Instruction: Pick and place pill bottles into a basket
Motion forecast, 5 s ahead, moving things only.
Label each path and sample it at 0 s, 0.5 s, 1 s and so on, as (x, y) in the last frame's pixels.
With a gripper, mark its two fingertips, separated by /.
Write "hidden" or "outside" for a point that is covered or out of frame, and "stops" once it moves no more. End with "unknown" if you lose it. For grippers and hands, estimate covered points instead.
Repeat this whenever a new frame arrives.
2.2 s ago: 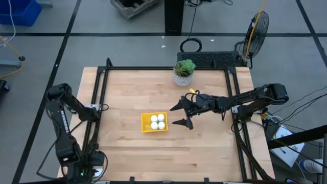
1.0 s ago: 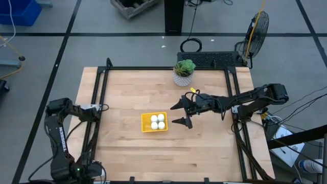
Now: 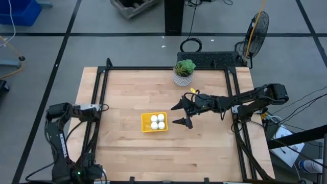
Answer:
white pill bottle: (101, 173) hidden hidden hidden hidden hidden hidden (146, 119) stops
robot's left gripper: (96, 167)/(95, 176) (96, 166)/(96, 175) (98, 166)/(98, 176) (100, 166)/(100, 176) (99, 169)/(99, 175) (109, 156)/(110, 162) (130, 128)/(131, 134) (144, 115)/(144, 121) (146, 113)/(146, 119) stops
robot's right gripper: (172, 122)/(171, 110) (172, 122)/(171, 110) (172, 122)/(171, 110) (172, 122)/(171, 110) (172, 122)/(171, 110) (172, 122)/(171, 110) (173, 124)/(171, 112) (174, 129)/(171, 116) stops

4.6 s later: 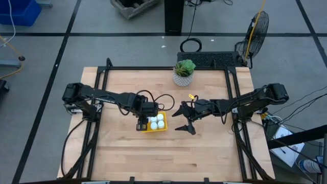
robot's left gripper: (147, 114)/(147, 120) (146, 115)/(146, 120) (147, 117)/(147, 122) (149, 117)/(148, 122) (149, 115)/(149, 123) (148, 111)/(148, 119) (130, 111)/(128, 120) (120, 131)/(114, 139) (107, 146)/(98, 153) (103, 147)/(93, 154) (101, 147)/(92, 154)
robot's right gripper: (175, 129)/(172, 117) (175, 129)/(172, 117) (175, 129)/(172, 117) (175, 129)/(172, 117) (175, 129)/(172, 117) (175, 129)/(172, 116) (186, 124)/(182, 111) (217, 149)/(203, 137) (222, 157)/(209, 144) (225, 157)/(213, 145) (225, 154)/(213, 142)

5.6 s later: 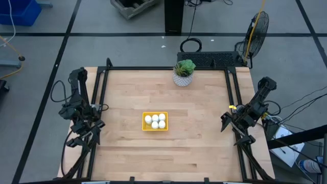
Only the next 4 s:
robot's left gripper: (99, 146)/(90, 153) (106, 139)/(99, 147) (82, 158)/(73, 160) (105, 146)/(97, 153) (126, 121)/(122, 130) (127, 122)/(121, 130) (130, 103)/(129, 111) (129, 103)/(128, 111) (127, 102)/(125, 110)

